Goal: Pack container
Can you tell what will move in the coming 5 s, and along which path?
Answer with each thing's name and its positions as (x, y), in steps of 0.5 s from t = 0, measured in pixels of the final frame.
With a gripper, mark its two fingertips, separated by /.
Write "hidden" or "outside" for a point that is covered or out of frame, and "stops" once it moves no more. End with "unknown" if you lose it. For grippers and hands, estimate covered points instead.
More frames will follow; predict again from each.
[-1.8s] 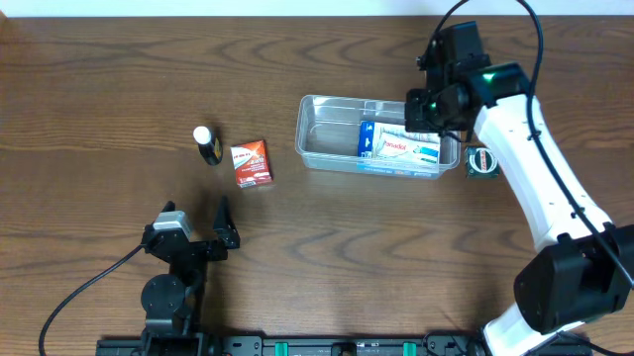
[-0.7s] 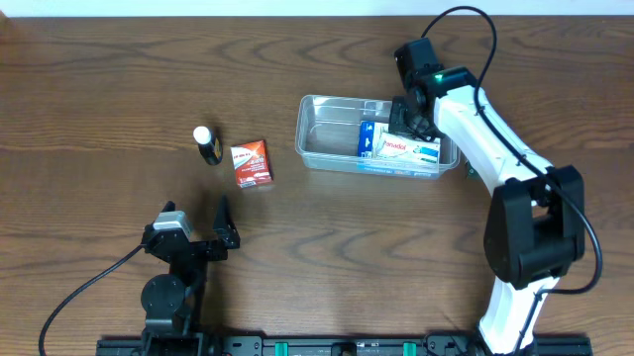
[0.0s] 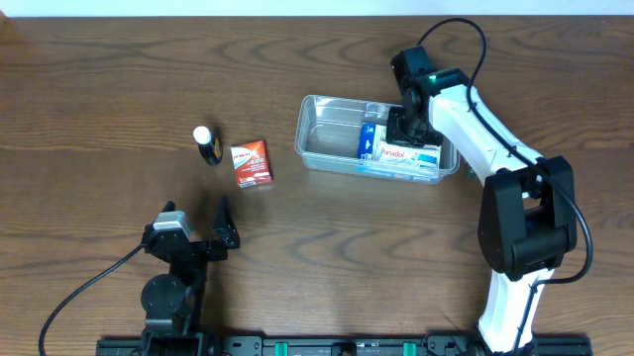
robot's right gripper: (406, 141)/(406, 141) (407, 135)/(407, 135) (414, 139)/(414, 139) (413, 146)/(413, 146) (410, 150)/(410, 150) (424, 153)/(424, 153) (424, 149)/(424, 149) (445, 113)/(445, 113) (518, 128)/(519, 129) (474, 153)/(474, 153) (457, 136)/(457, 136)

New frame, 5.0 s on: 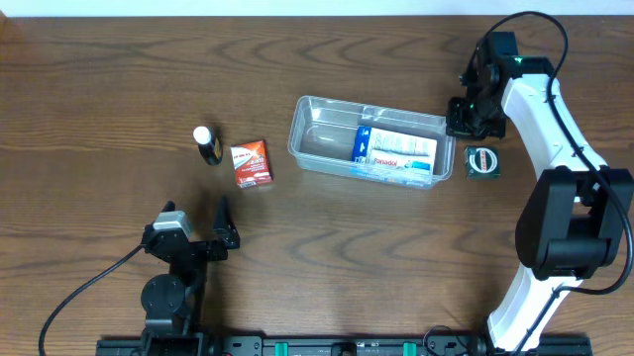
small dark green box with white ring: (482, 162) (482, 162) (482, 162) (486, 161) (482, 168) (480, 171) (481, 172) (501, 132) (463, 106) (415, 112) (410, 135)
robot's right gripper: (457, 136)/(457, 136) (456, 124)/(456, 124) (466, 142)/(499, 140) (460, 155)/(496, 153) (457, 162)/(493, 162) (461, 175)/(494, 175) (466, 172)/(491, 173) (484, 133)/(513, 135) (454, 97)/(485, 100) (395, 109)/(424, 113) (397, 135)/(424, 139)

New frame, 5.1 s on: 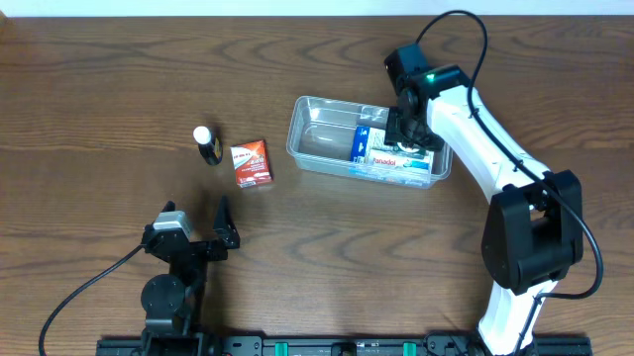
robot's right gripper: (397, 140)/(424, 144) (402, 137)/(429, 141) (404, 142)/(431, 146) (405, 143)/(437, 148) (404, 125)/(444, 132) (482, 103)/(528, 124) (473, 151)/(473, 151) (410, 180)/(410, 180) (424, 201)/(424, 201) (437, 196)/(437, 196) (435, 188)/(435, 188)

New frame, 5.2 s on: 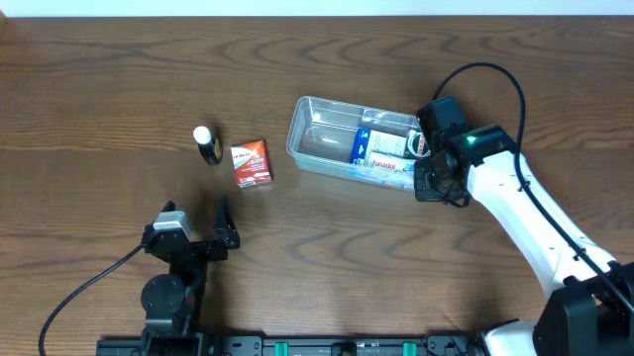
robot's left gripper: (173, 203)/(223, 198) (173, 203)/(223, 198) (173, 203)/(223, 198) (173, 203)/(223, 198) (173, 203)/(223, 198) (173, 203)/(223, 198) (173, 203)/(223, 198) (173, 203)/(223, 198) (184, 206)/(234, 206) (191, 195)/(243, 189) (220, 194)/(267, 187)
robot's right gripper: (436, 190)/(436, 190) (437, 192)/(437, 192) (441, 191)/(441, 191) (443, 184)/(443, 184) (444, 175)/(444, 175) (454, 171)/(454, 171) (492, 161)/(543, 178) (504, 163)/(555, 182) stops

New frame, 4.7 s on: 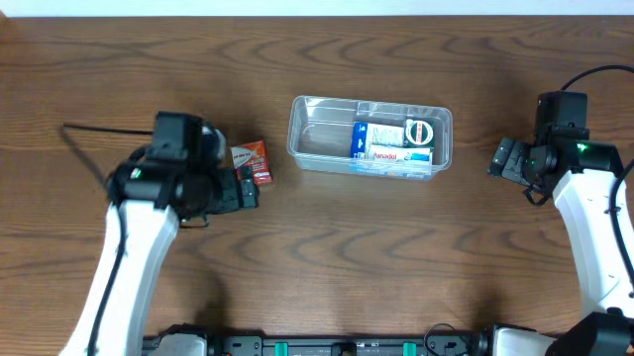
small red box: (252, 164) (252, 164) (252, 164) (252, 164) (252, 164) (252, 164) (252, 164) (252, 164) (252, 158) (254, 128) hidden
robot's left gripper: (209, 199)/(257, 191) (225, 180)/(274, 176) (225, 164)/(274, 161) (227, 162)/(273, 157) (227, 160)/(271, 154) (226, 164)/(269, 158) (232, 168)/(267, 163) (234, 167)/(265, 162) (238, 167)/(265, 162) (232, 135)/(262, 130) (286, 94)/(320, 96)

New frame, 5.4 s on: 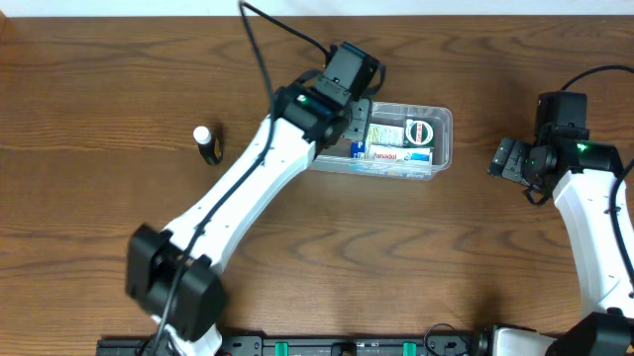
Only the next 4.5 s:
small red box: hidden (344, 135) (342, 136) (342, 136) (340, 136) (335, 136) (329, 139) (333, 139) stops
robot's left gripper: (328, 109)/(360, 116) (326, 125)/(356, 132) (322, 126)/(351, 132) (322, 125)/(351, 131) (323, 124)/(352, 130) (315, 124)/(344, 130) (310, 134)/(339, 139) (316, 134)/(345, 137) stops

